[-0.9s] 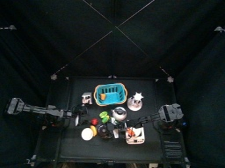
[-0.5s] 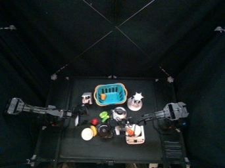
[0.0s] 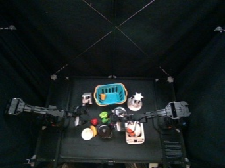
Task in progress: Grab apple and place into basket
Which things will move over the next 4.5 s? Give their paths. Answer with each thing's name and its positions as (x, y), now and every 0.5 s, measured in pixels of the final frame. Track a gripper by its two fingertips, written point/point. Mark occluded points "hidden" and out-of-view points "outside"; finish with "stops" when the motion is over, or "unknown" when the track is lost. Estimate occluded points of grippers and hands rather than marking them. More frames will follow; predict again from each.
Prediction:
red apple: (94, 122) (94, 122) (94, 122) (94, 122) (94, 122) (95, 120) (97, 114) (103, 104) (109, 95) hidden
robot's left gripper: (90, 115)/(90, 122) (92, 115)/(92, 123) (95, 118)/(95, 126) (95, 119)/(94, 127) (96, 119)/(95, 127) (97, 119)/(96, 126) (96, 113)/(96, 121) (103, 100)/(104, 107) (110, 94)/(112, 101) (109, 94)/(111, 101)
robot's right gripper: (107, 126)/(107, 118) (112, 121)/(112, 113) (115, 119)/(115, 111) (114, 119)/(115, 111) (114, 119)/(115, 111) (114, 120)/(115, 111) (115, 119)/(115, 111) (118, 118)/(119, 110) stops

